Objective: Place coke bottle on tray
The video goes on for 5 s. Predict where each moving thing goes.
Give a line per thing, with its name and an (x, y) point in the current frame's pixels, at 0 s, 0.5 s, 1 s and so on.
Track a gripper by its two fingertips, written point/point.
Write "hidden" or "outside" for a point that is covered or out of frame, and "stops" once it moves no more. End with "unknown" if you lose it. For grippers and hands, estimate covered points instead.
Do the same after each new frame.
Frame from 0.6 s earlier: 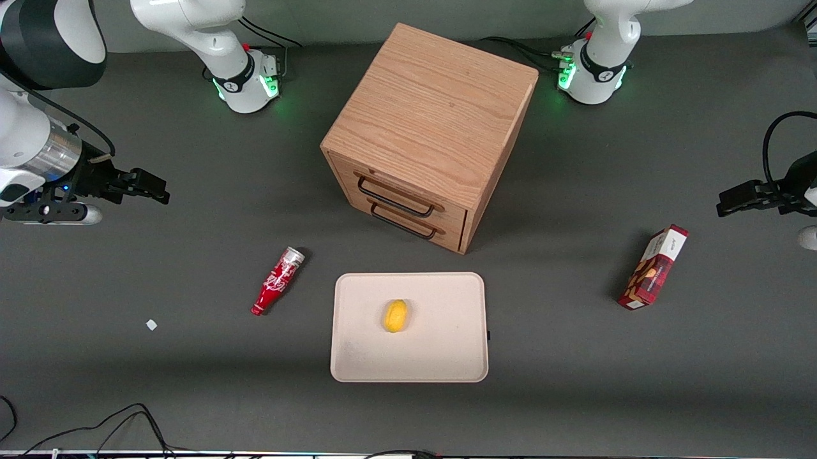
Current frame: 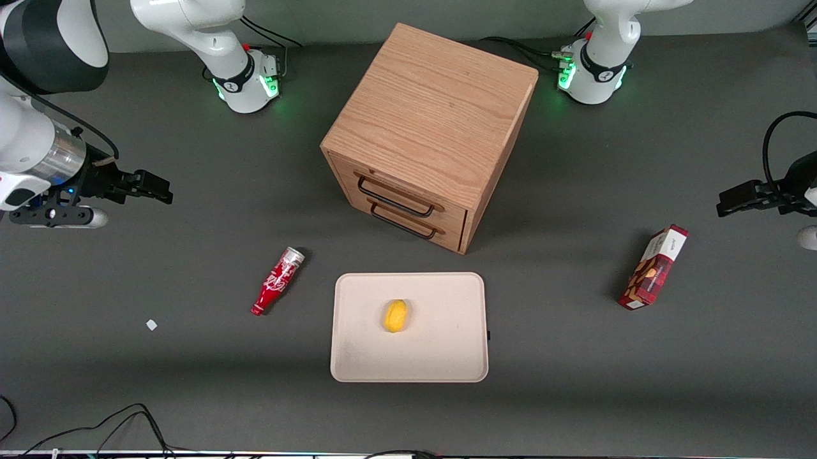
red coke bottle: (278, 280) (278, 280) (278, 280) (278, 280) (278, 280) (278, 280) (265, 276) (249, 270) (234, 265) (212, 264) (207, 269)
gripper: (127, 199)/(170, 200) (171, 237)/(208, 246) (231, 265)/(261, 282) (256, 269)/(284, 287) (269, 271)/(295, 288) (272, 272)/(297, 288) (278, 276)/(293, 286) (277, 276)/(292, 285) (233, 257)/(251, 267) (178, 229)/(200, 238) (210, 265)/(232, 274)

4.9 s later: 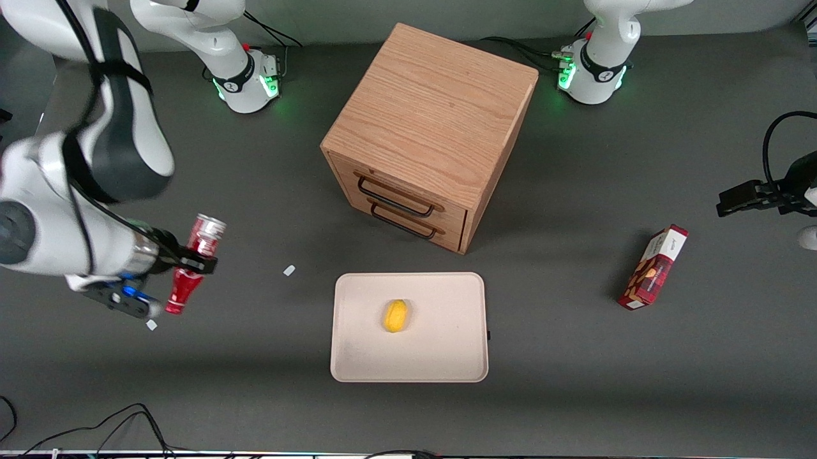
red coke bottle: (194, 263) (255, 295) (317, 327) (336, 334) stops
gripper: (193, 253)/(215, 262) (280, 312)/(301, 317) (322, 330)/(342, 331) (333, 327)/(353, 327) (333, 328)/(353, 328) (326, 328)/(360, 328) (326, 328)/(360, 328) (317, 324)/(352, 325) (266, 298)/(303, 300) (203, 246)/(243, 245) (167, 209)/(207, 210)

